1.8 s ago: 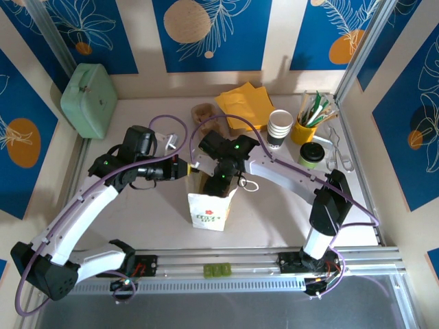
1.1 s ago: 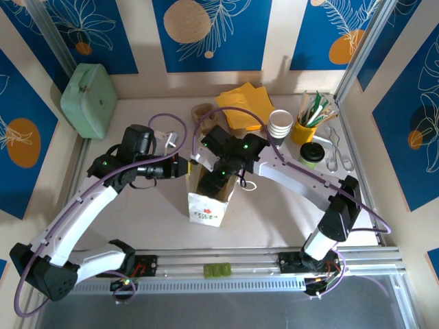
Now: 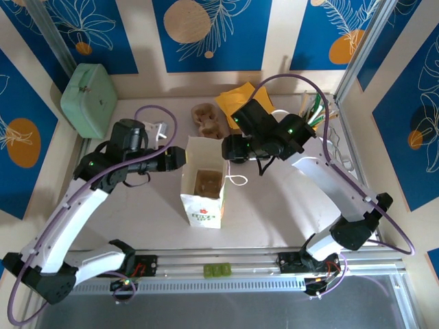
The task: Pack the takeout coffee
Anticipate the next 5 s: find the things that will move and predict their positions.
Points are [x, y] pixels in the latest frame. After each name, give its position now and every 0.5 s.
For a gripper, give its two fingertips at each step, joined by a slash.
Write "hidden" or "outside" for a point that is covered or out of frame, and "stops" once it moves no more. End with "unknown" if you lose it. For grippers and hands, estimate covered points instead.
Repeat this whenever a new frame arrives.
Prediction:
white paper bag: [204, 182] [204, 182] [204, 182] [207, 188] [207, 198] [205, 203] [206, 196] [207, 183] [208, 180] [212, 174] [216, 170]
brown pulp cup carrier: [208, 191] [208, 191] [208, 191] [209, 192] [204, 194] [198, 194] [205, 189] [211, 189] [212, 190] [216, 185] [216, 180]
robot's left gripper: [176, 157]/[187, 157] [163, 155]/[175, 155] [161, 158]/[175, 157] [151, 156]/[166, 156] [144, 156]/[158, 155] [144, 155]/[159, 154] [145, 156]/[160, 155] [146, 158]/[160, 156] stops
robot's right gripper: [229, 151]/[250, 150] [222, 160]/[240, 161] [225, 161]/[231, 161] [222, 163]/[223, 163] [219, 176]/[219, 176] [215, 180]/[216, 179] [215, 169]/[216, 168] [224, 159]/[224, 159] [223, 154]/[223, 154] [228, 147]/[228, 147] [232, 144]/[232, 144]

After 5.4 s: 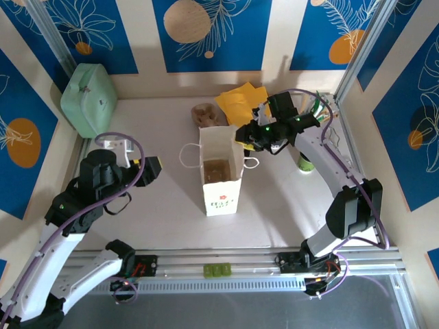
robot's left gripper: [144, 161]/[159, 159] [140, 161]/[157, 158] [119, 173]/[147, 169] stops
robot's right gripper: [236, 141]/[241, 145] [253, 137]/[266, 143] [292, 147]/[317, 158] [305, 145]/[331, 153] [303, 144]/[328, 150] [304, 145]/[327, 151] [306, 148]/[326, 154] [305, 149]/[325, 155] stops

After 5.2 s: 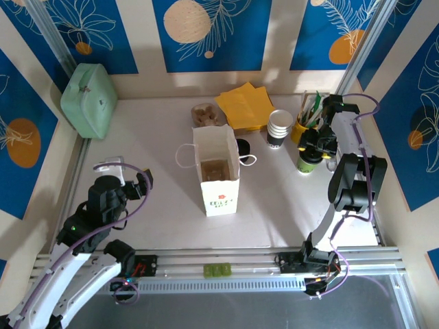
green coffee cup with black lid: [309, 159] [309, 159] [309, 159] [298, 164] [281, 167] [277, 165] [274, 154] [252, 134] [230, 138] [228, 153] [227, 167]
robot's left gripper: [118, 174]/[146, 170] [118, 174]/[145, 170] [118, 174]/[145, 170] [118, 174]/[145, 170] [118, 174]/[145, 170] [117, 174]/[145, 171] [117, 175]/[145, 172] [125, 175]/[152, 173] [138, 177]/[162, 175] [157, 178]/[178, 179] [181, 183]/[199, 191]
robot's right gripper: [304, 151]/[322, 156] [302, 152]/[322, 157] [303, 152]/[321, 156] [294, 156]/[311, 160] [276, 160]/[294, 161] [269, 163]/[288, 161] [269, 153]/[289, 150] [247, 132]/[268, 129] [227, 138]/[248, 132] [221, 165]/[240, 158] [220, 169]/[239, 162]

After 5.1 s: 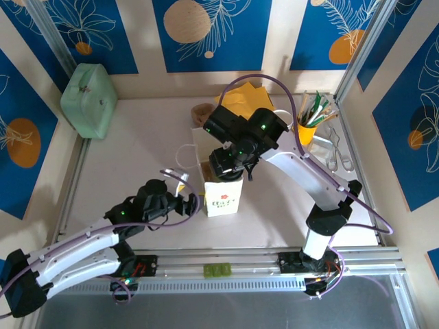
robot's left gripper: [185, 185]/[203, 194] [195, 188]/[212, 201] [184, 186]/[202, 202] [181, 187]/[199, 203] stops
robot's right gripper: [221, 168]/[239, 162] [217, 168]/[235, 161] [210, 169]/[226, 161] [215, 175]/[232, 167] [219, 179]/[235, 171] [219, 182]/[235, 174] [218, 185]/[233, 177] stops

